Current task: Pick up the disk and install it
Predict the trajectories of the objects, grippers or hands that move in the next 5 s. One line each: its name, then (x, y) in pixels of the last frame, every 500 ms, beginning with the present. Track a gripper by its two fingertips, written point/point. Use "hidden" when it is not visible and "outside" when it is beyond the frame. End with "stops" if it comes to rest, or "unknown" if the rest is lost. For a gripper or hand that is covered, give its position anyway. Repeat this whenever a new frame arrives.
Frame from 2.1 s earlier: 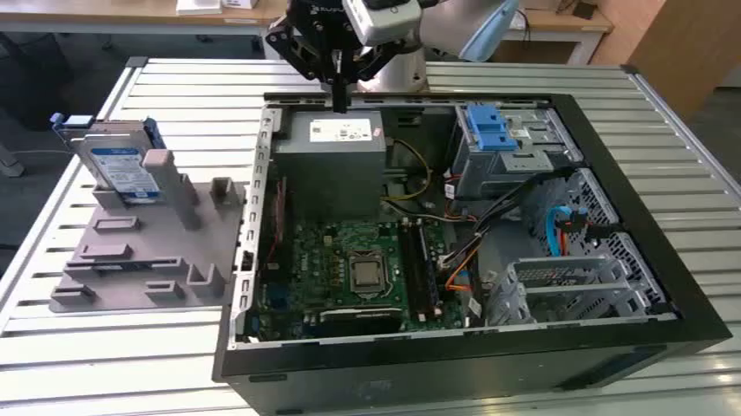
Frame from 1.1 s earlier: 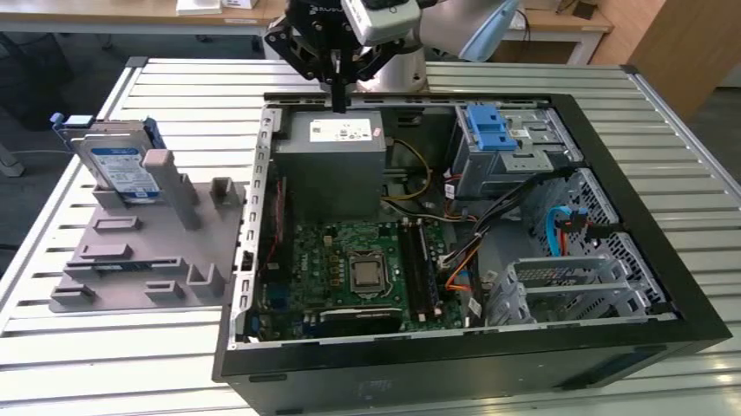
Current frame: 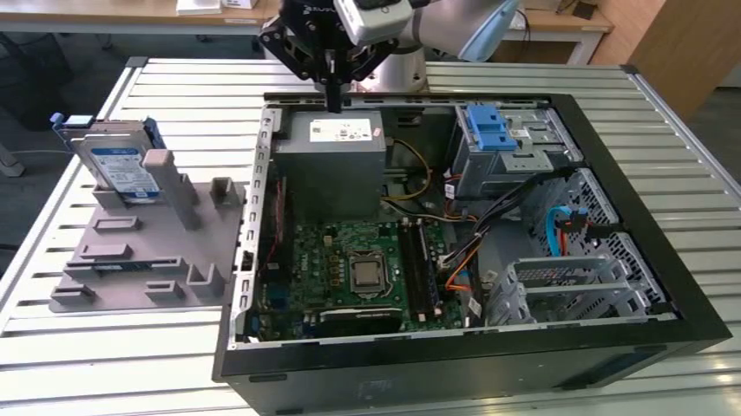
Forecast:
gripper: (337, 109)/(336, 109) (334, 109)/(334, 109) (333, 109)/(332, 109) (331, 109)/(330, 109) (328, 109)/(328, 109) (326, 109)/(326, 109) (325, 109)/(324, 109) (323, 109)/(322, 109) (321, 109)/(320, 109) stops

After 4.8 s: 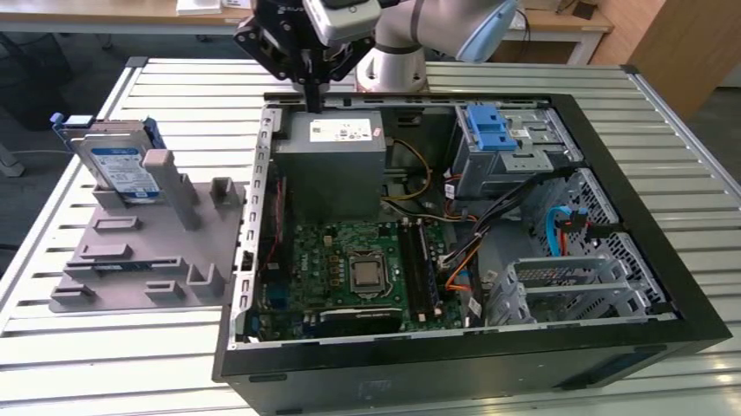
gripper: (317, 109)/(316, 109) (314, 109)/(314, 109) (312, 109)/(312, 109) (310, 109)/(309, 109) (307, 109)/(306, 109) (305, 109)/(304, 109) (302, 109)/(301, 109) (299, 110)/(299, 110) (297, 110)/(296, 110) (294, 110)/(293, 110) (290, 110)/(289, 110)

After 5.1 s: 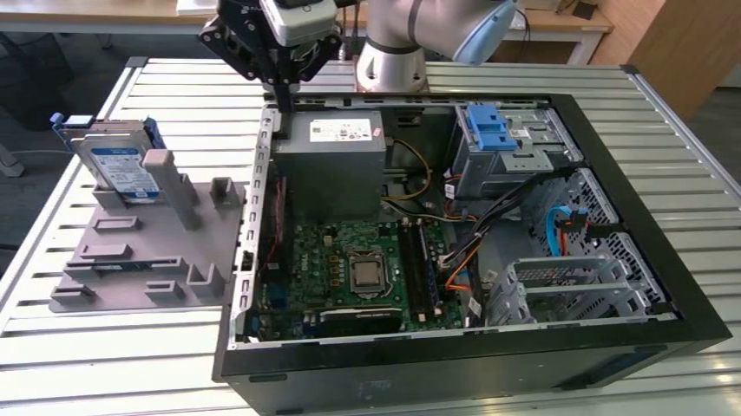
gripper: (289, 110)/(289, 110) (286, 110)/(285, 110) (281, 109)/(281, 109) (277, 110)/(276, 110) (272, 111)/(271, 111) (269, 111)/(268, 111) (266, 111)/(265, 111) (264, 111)/(263, 111) (261, 111)/(261, 111) stops

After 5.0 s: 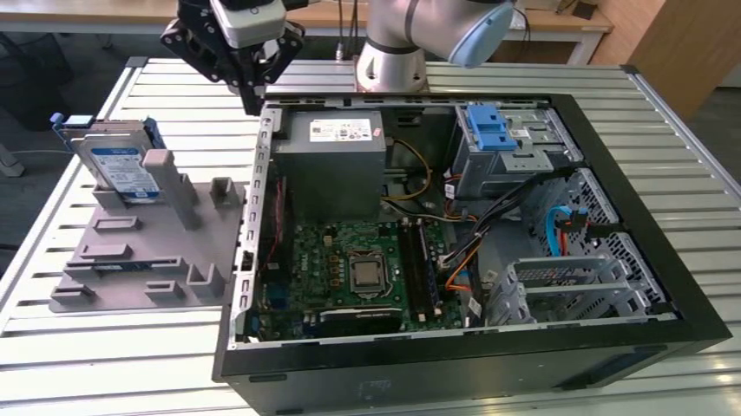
gripper: (257, 112)/(256, 112) (255, 112)/(254, 112) (253, 112)/(252, 112) (251, 112)/(250, 112) (249, 112)/(248, 112) (247, 112)/(246, 112) (243, 112)/(243, 112) (236, 111)/(236, 111) (227, 108)/(226, 108) stops

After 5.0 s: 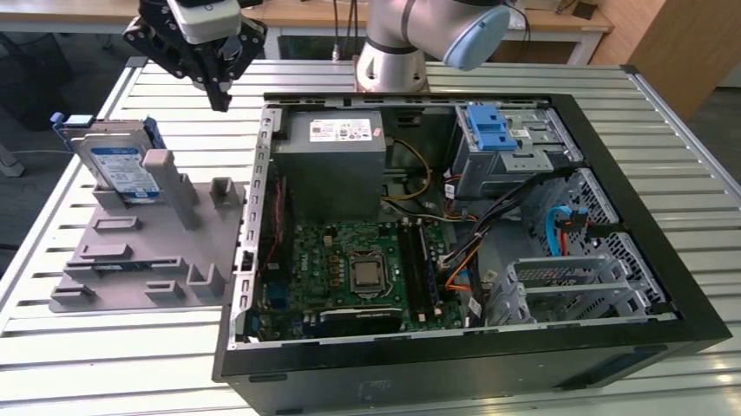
gripper: (224, 108)/(224, 108) (222, 108)/(221, 108) (213, 106)/(213, 106) (207, 105)/(207, 105) (201, 105)/(200, 105) (194, 104)/(193, 104) (189, 103)/(188, 103) (188, 103)/(188, 103) (188, 103)/(187, 103) (185, 103)/(184, 103) (180, 103)/(179, 103)

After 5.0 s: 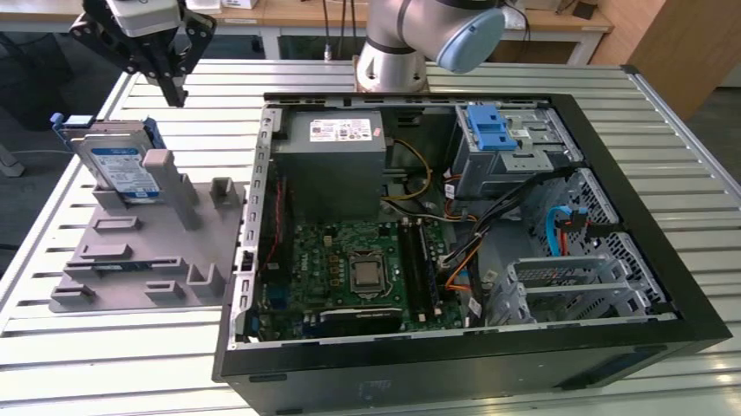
gripper: (180, 103)/(179, 103) (174, 103)/(174, 103) (168, 103)/(168, 103) (163, 102)/(162, 102) (156, 102)/(156, 102) (150, 102)/(150, 102) (145, 102)/(144, 102) (138, 101)/(138, 101) (132, 101)/(132, 101) (126, 101)/(126, 101) (120, 102)/(120, 102)

